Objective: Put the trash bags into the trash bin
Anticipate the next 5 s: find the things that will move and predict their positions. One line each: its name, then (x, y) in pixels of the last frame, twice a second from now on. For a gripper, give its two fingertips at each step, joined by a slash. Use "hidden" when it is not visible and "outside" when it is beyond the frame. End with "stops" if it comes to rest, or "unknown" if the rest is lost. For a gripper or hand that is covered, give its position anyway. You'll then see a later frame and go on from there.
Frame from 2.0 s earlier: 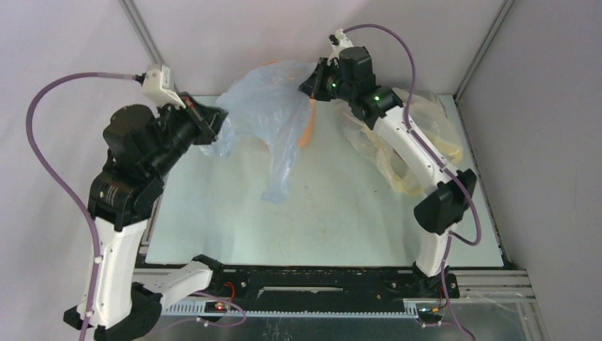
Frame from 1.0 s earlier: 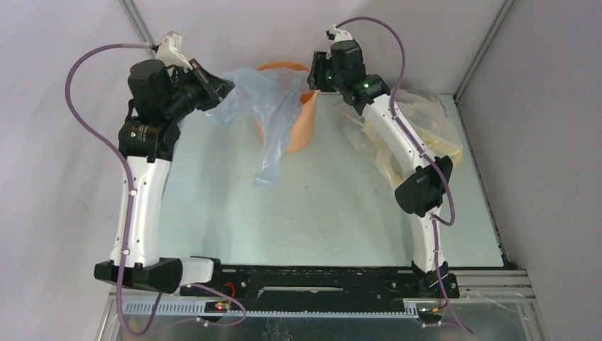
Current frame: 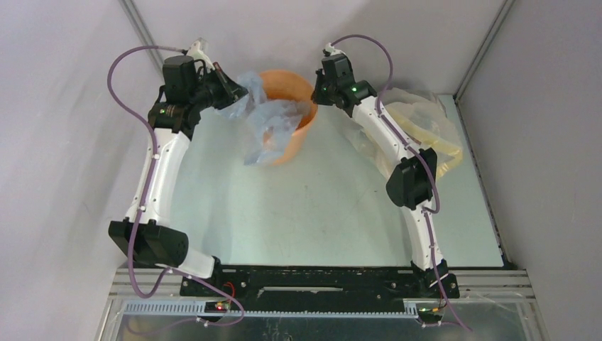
light blue plastic bag: (263, 116) (278, 114) (300, 146) (308, 156) (306, 157) (304, 158) (301, 158) (315, 159) (321, 156) stops
orange trash bin: (281, 115) (289, 134) (314, 165) (320, 171) stops
robot's left gripper: (246, 90)/(246, 90) (250, 97)/(250, 97) (282, 113)/(282, 113) (291, 124)/(291, 124) (285, 127)/(285, 127) (281, 127)/(281, 127) (278, 125)/(278, 125) (268, 120)/(268, 120) (255, 122)/(269, 118) (250, 129)/(277, 141) (267, 139)/(267, 139)
robot's right gripper: (314, 98)/(314, 98) (329, 110)/(329, 110) (357, 148)/(357, 148) (353, 145)/(372, 142) (357, 164)/(383, 155) (343, 207)/(365, 184) (331, 193)/(347, 183) (385, 164)/(385, 164) (385, 152)/(385, 152) (379, 153)/(379, 153) (380, 153)/(380, 153)

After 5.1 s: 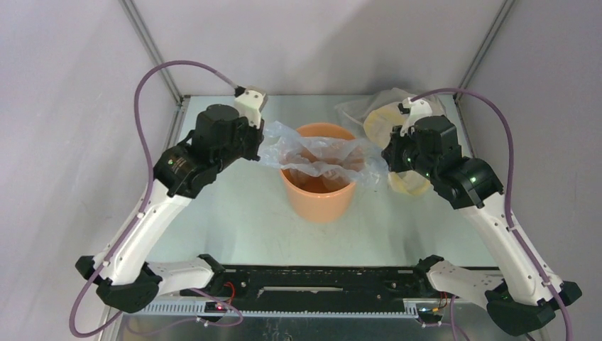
light blue plastic bag: (320, 156) (317, 156) (317, 156) (314, 157) (312, 157) (313, 157) (315, 161) (315, 172) (312, 170) (311, 164) (314, 162)
robot's left gripper: (262, 136)/(262, 136) (251, 137)/(251, 137) (258, 139)/(258, 139) (254, 138)/(254, 138) (237, 138)/(237, 138) (240, 152)/(240, 152) (241, 156)/(241, 156) (241, 182)/(241, 182) (239, 177)/(239, 177) (243, 155)/(244, 155) (247, 154)/(247, 154)
robot's right gripper: (384, 152)/(384, 152) (396, 147)/(409, 147) (367, 158)/(400, 149) (384, 164)/(415, 164) (385, 173)/(395, 173) (381, 174)/(400, 174) (384, 169)/(384, 169) (396, 185)/(396, 185) (387, 178)/(393, 178) (378, 155)/(395, 158) (389, 159)/(390, 159)

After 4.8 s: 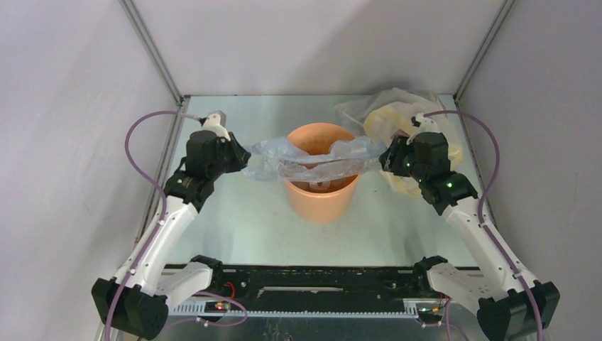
light blue plastic bag: (314, 161) (313, 164) (317, 172) (314, 172) (313, 172) (311, 173) (311, 173) (312, 173) (312, 174) (311, 175) (305, 173)
robot's left gripper: (247, 153)/(249, 153) (241, 161)/(241, 161) (246, 188)/(246, 188) (245, 179)/(245, 179) (227, 170)/(244, 168) (215, 164)/(237, 165) (243, 149)/(262, 165) (261, 149)/(272, 171) (263, 150)/(273, 172) (267, 155)/(267, 155) (269, 147)/(269, 147)
robot's right gripper: (381, 157)/(393, 159) (394, 169)/(394, 169) (394, 184)/(394, 184) (383, 178)/(390, 179) (381, 179)/(399, 175) (352, 183)/(366, 166) (333, 178)/(343, 160) (342, 177)/(352, 161) (345, 172)/(355, 159) (351, 161)/(355, 157) (336, 181)/(351, 163)

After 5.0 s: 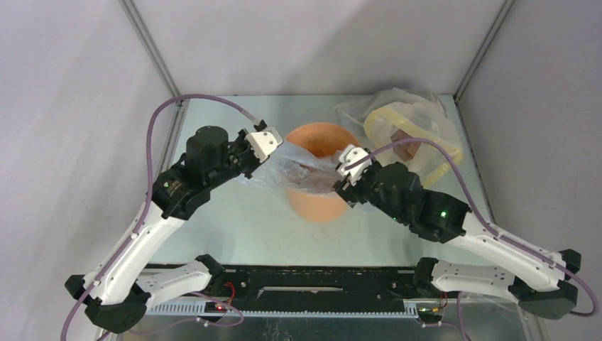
light blue plastic bag: (305, 173) (308, 171) (312, 166) (313, 155) (316, 154) stops
robot's left gripper: (269, 147)/(269, 147) (268, 148)/(268, 148) (271, 138)/(271, 138) (274, 128)/(274, 128) (278, 131)/(278, 131) (283, 148)/(283, 148) (259, 135)/(272, 138) (220, 152)/(246, 147) (241, 180)/(257, 169) (257, 188)/(261, 171) (264, 179)/(264, 168)
robot's right gripper: (337, 181)/(352, 162) (363, 162)/(367, 159) (367, 146)/(368, 146) (364, 129)/(366, 129) (361, 133)/(363, 133) (357, 144)/(359, 144) (365, 137)/(381, 136) (381, 145)/(401, 146) (378, 166)/(396, 171) (374, 160)/(388, 171) (376, 165)/(382, 172)

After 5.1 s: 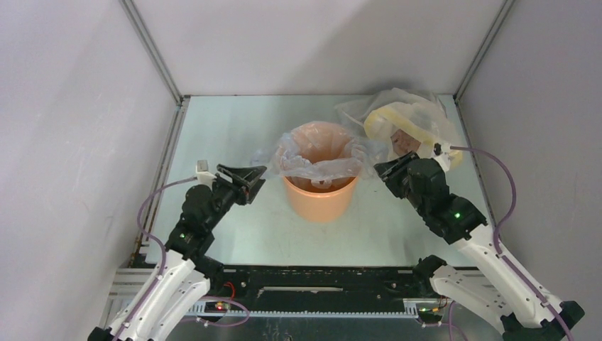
robot's left gripper: (264, 178)/(265, 167) (267, 174)/(267, 173) (266, 182)/(266, 182) (274, 189)/(274, 189) (280, 197)/(280, 197) (276, 201)/(276, 201) (266, 196)/(273, 193) (245, 180)/(256, 174) (256, 172)/(265, 167) (264, 171)/(264, 171) (272, 173)/(272, 173)
robot's right gripper: (376, 165)/(382, 172) (379, 174)/(379, 174) (383, 179)/(383, 179) (369, 183)/(369, 183) (365, 186)/(365, 186) (369, 187)/(369, 187) (368, 186)/(381, 190) (382, 169)/(396, 173) (364, 168)/(376, 170) (370, 167)/(370, 167) (360, 179)/(360, 179)

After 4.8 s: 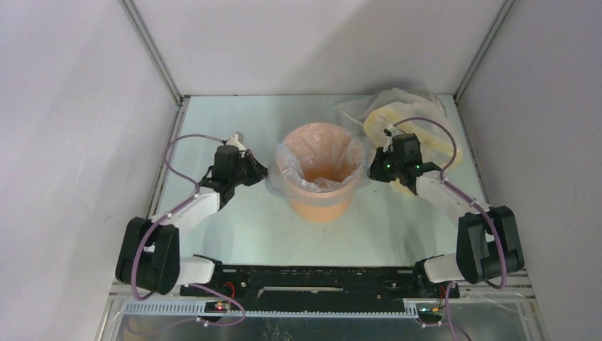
light blue plastic bag: (319, 165) (317, 165) (308, 167) stops
orange trash bin: (321, 171) (319, 172) (309, 173) stops
robot's left gripper: (269, 171)/(269, 171) (275, 177)/(275, 177) (271, 175)/(272, 175) (248, 178)/(259, 172) (243, 181)/(255, 175) (244, 182)/(255, 177) (246, 180)/(257, 175) (250, 181)/(259, 177) (251, 181)/(261, 177) (245, 174)/(257, 169) (242, 174)/(255, 169)
robot's right gripper: (366, 174)/(366, 174) (355, 181)/(355, 181) (345, 187)/(346, 187) (370, 173)/(382, 174) (358, 146)/(358, 146) (316, 161)/(316, 161) (313, 177)/(313, 177) (320, 195)/(320, 195) (322, 204)/(322, 204) stops

